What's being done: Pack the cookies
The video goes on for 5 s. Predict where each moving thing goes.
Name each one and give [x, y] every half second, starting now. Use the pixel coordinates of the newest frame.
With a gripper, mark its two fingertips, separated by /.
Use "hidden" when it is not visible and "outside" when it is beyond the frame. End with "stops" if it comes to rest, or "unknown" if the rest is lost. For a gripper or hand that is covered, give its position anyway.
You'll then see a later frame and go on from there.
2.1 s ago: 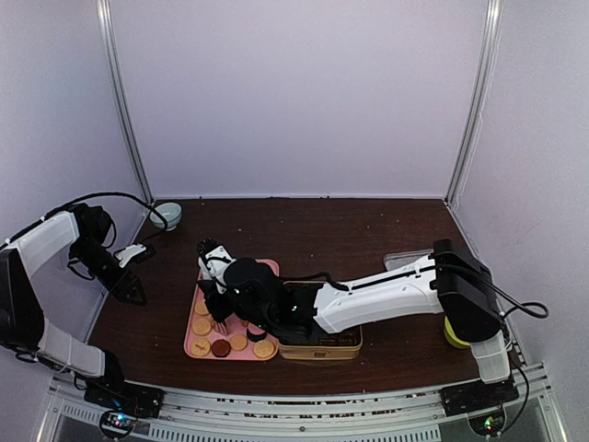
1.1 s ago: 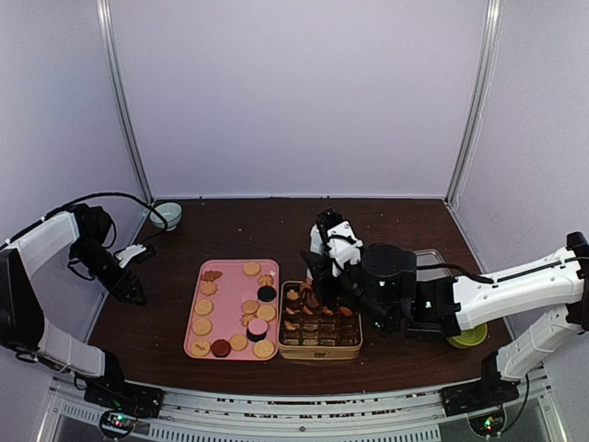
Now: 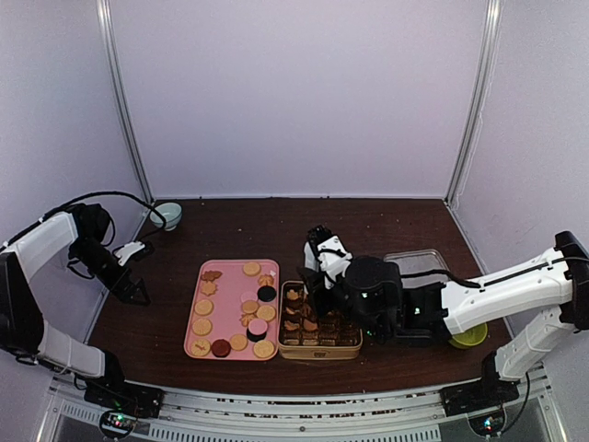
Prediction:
white-handled metal tongs: [311, 282] [275, 265] [247, 264] [239, 277] [239, 275] [241, 276] [244, 274] [246, 264] [258, 254] [315, 253] [334, 268]
round tan cookie: [249, 307] [249, 307] [249, 307] [249, 307] [249, 307] [250, 307] [254, 303] [256, 295] [266, 293] [312, 299] [331, 313]
robot's left gripper: [131, 289]/[148, 303] [117, 275]/[139, 292] [119, 275]/[140, 291] [120, 276]/[141, 292] [121, 276]/[142, 292] [121, 277]/[142, 293] [123, 280]/[143, 295] stops
robot's right gripper: [298, 270]/[309, 264] [288, 250]/[297, 245] [221, 255]/[230, 249] [222, 253]/[233, 247] [223, 256]/[236, 249] [227, 260]/[241, 252] [229, 257]/[240, 251] [236, 242]/[245, 238] [242, 236]/[251, 232] [311, 223]/[320, 220] [322, 259]/[330, 254]

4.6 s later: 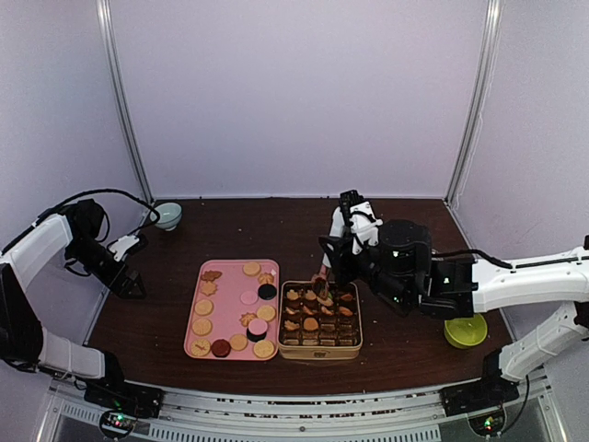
white-handled metal tongs: [330, 253] [335, 274] [330, 269] [318, 264] [273, 262] [239, 261] [241, 264] [244, 266] [271, 263] [318, 255] [363, 280]
round tan cookie: [325, 300] [333, 318] [330, 323] stops
round pink cookie: [248, 297] [248, 297] [248, 297] [248, 297] [248, 297] [248, 297] [248, 297] [248, 297] [271, 296] [313, 296] [354, 320]
robot's right gripper: [320, 240]/[329, 237] [322, 260]/[331, 256] [321, 260]/[331, 255] [302, 249]/[313, 243] [225, 244]/[236, 238] [223, 242]/[237, 235] [226, 244]/[241, 238] [232, 250]/[244, 245] [231, 239]/[244, 234] [307, 238]/[322, 232] [353, 264]/[367, 259]

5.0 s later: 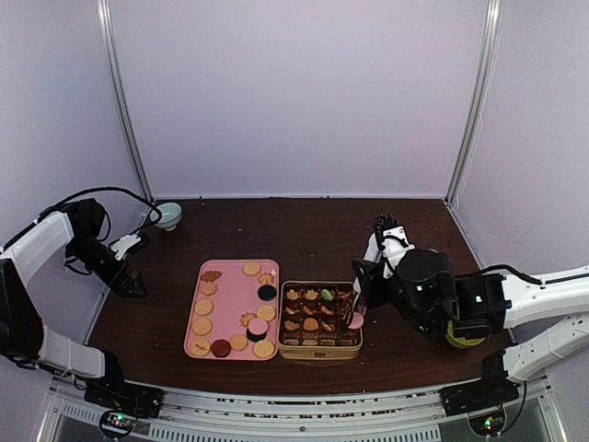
white-handled metal tongs: [364, 280] [354, 285] [354, 284] [351, 280] [350, 280] [350, 282] [351, 282] [354, 277] [356, 271] [349, 257] [300, 252]
robot's right gripper: [353, 264]/[367, 259] [343, 267]/[357, 263] [342, 266]/[357, 261] [339, 260]/[354, 254] [335, 265]/[352, 257] [335, 263]/[354, 255] [337, 264]/[353, 257] [339, 258]/[352, 251] [339, 249]/[348, 244] [338, 245]/[347, 240] [272, 228]/[283, 222]

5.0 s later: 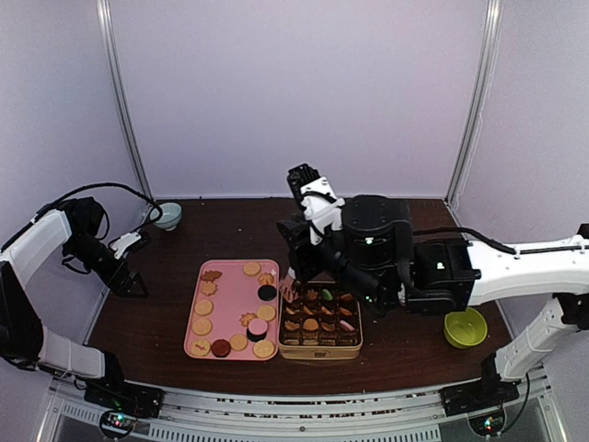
white-handled metal tongs: [303, 250] [261, 277] [238, 281] [240, 259] [240, 254] [240, 260] [240, 263] [237, 263] [236, 261] stops
robot's left gripper: [131, 280]/[147, 295] [131, 283]/[146, 298] [137, 282]/[149, 300] [172, 265]/[171, 286] [200, 268]/[196, 286] [214, 275]/[209, 289] [212, 281]/[207, 290] [207, 287]/[203, 292] stops
robot's right gripper: [279, 225]/[289, 219] [218, 255]/[227, 249] [215, 261]/[223, 256] [229, 226]/[237, 225] [245, 216]/[252, 218] [250, 219]/[257, 224] [250, 223]/[257, 227] [241, 222]/[248, 224] [246, 215]/[252, 218] [249, 206]/[255, 209] [249, 204]/[254, 207]

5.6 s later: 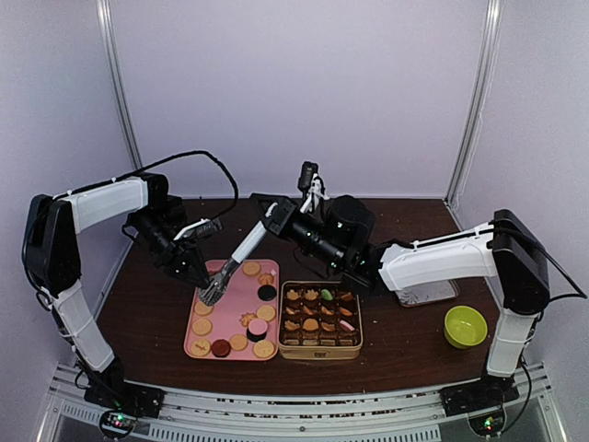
white-handled metal tongs: [238, 255] [240, 257] [242, 260] [244, 260] [246, 259] [252, 268] [250, 300] [248, 315] [248, 315] [249, 312] [249, 309]
robot's left gripper: [209, 286]/[206, 287] [210, 285]/[205, 287] [212, 280]/[206, 285] [210, 277]/[203, 283] [211, 279]/[206, 285] [215, 284]/[209, 288] [221, 286]/[215, 293] [222, 293]/[209, 308] [238, 279]/[225, 291] [243, 277]/[230, 287] [246, 274]/[236, 281]
robot's right gripper: [253, 196]/[258, 199] [254, 196]/[260, 199] [258, 195]/[262, 198] [260, 198]/[265, 200] [260, 196]/[265, 199] [256, 202]/[264, 205] [263, 204]/[272, 207] [341, 237]/[350, 239] [364, 241]/[372, 243] [354, 253]/[362, 254] [354, 253]/[362, 254]

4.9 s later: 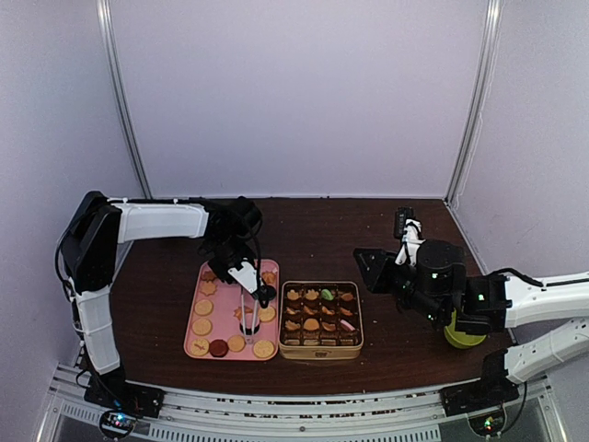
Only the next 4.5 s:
white-handled metal tongs: [249, 308] [248, 313] [248, 316] [248, 317] [251, 314] [256, 303] [260, 264] [257, 218] [255, 227] [254, 238]
robot's left gripper: [245, 274]/[235, 281] [243, 281]/[238, 285] [237, 291]/[225, 299] [242, 287]/[227, 296] [239, 285]/[236, 287] [229, 290]/[229, 290] [224, 278]/[224, 278] [236, 259]/[236, 259] [238, 268]/[238, 268] [234, 281]/[234, 281]
robot's right gripper: [354, 253]/[362, 254] [354, 254]/[361, 255] [352, 257]/[359, 257] [350, 256]/[358, 256] [350, 256]/[357, 257] [347, 259]/[355, 259] [329, 245]/[348, 245] [296, 247]/[316, 237] [252, 228]/[264, 220] [245, 225]/[251, 221]

